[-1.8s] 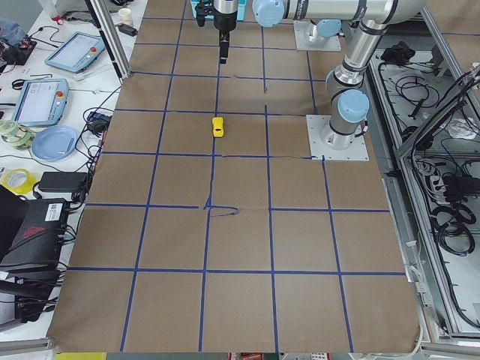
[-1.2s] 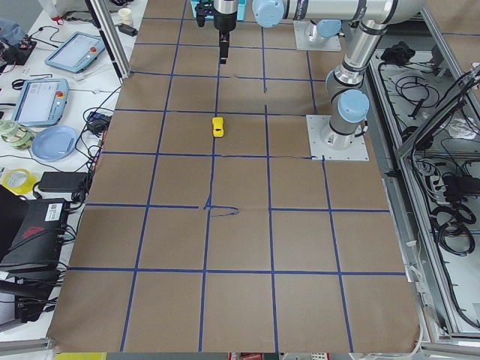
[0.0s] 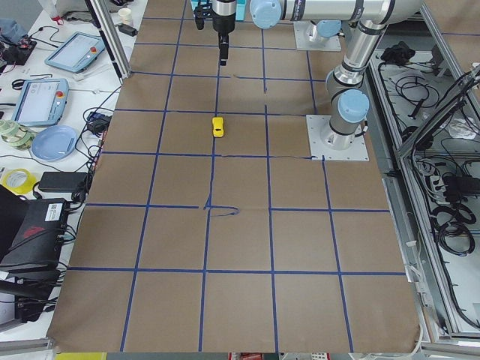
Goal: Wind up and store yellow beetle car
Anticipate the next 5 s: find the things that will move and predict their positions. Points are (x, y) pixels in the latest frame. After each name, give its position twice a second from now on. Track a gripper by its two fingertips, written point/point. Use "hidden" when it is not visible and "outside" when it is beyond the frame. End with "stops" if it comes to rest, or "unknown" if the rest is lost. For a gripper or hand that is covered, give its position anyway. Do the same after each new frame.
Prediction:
robot's left gripper: (223, 65)/(222, 50) (223, 66)/(223, 51) (223, 66)/(223, 51) (223, 66)/(223, 51) (223, 66)/(223, 51) (221, 78)/(227, 63) (216, 91)/(231, 79) (208, 107)/(227, 103) (209, 116)/(226, 114) (209, 123)/(226, 122) (210, 125)/(226, 124)

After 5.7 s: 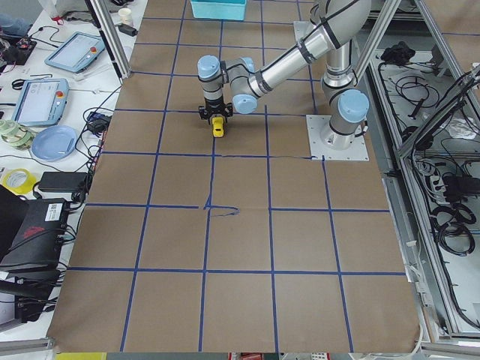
yellow toy beetle car: (217, 127) (217, 127) (217, 127) (217, 128) (217, 129) (217, 131) (217, 137) (217, 143) (217, 150) hidden hidden
robot's left gripper: (211, 123)/(226, 122) (210, 125)/(226, 123) (212, 126)/(224, 126) (213, 127)/(222, 126) (214, 128)/(222, 127) (214, 131)/(223, 130) (213, 137)/(222, 137) (213, 144)/(222, 143) (213, 149)/(222, 148) (213, 151)/(223, 151) (208, 151)/(226, 150)

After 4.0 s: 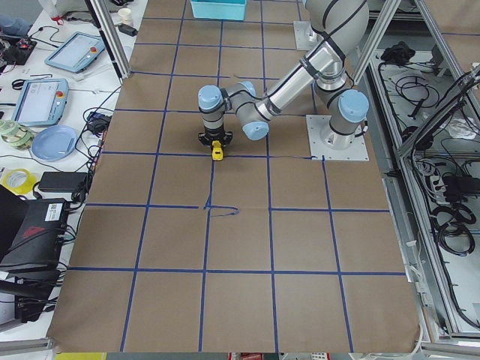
yellow toy beetle car: (217, 150) hidden hidden hidden (215, 70) hidden hidden (212, 24) stops
robot's left gripper: (213, 149)/(222, 148) (213, 151)/(223, 151) (208, 151)/(226, 149) (206, 149)/(226, 148) (204, 135)/(222, 130) (205, 98)/(219, 87) (213, 74)/(219, 60) (221, 62)/(221, 47) (222, 59)/(222, 44) (221, 60)/(220, 46) (220, 62)/(219, 48)
robot's right gripper: outside outside outside outside outside outside outside (222, 4)/outside (220, 7)/(207, 3) (220, 17)/(206, 14) (220, 23)/(206, 20)

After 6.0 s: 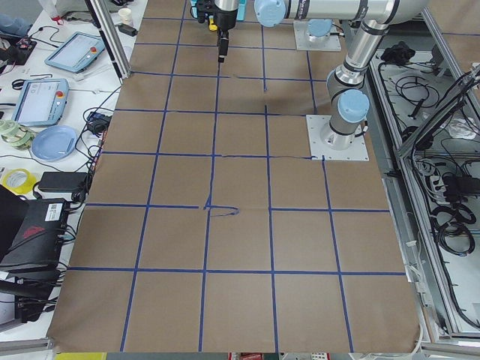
robot's right gripper: (220, 28)/(210, 26) (217, 26)/(209, 25) (212, 5)/(204, 4) outside outside (226, 2)/(219, 2) (224, 5)/(217, 5) outside outside outside outside

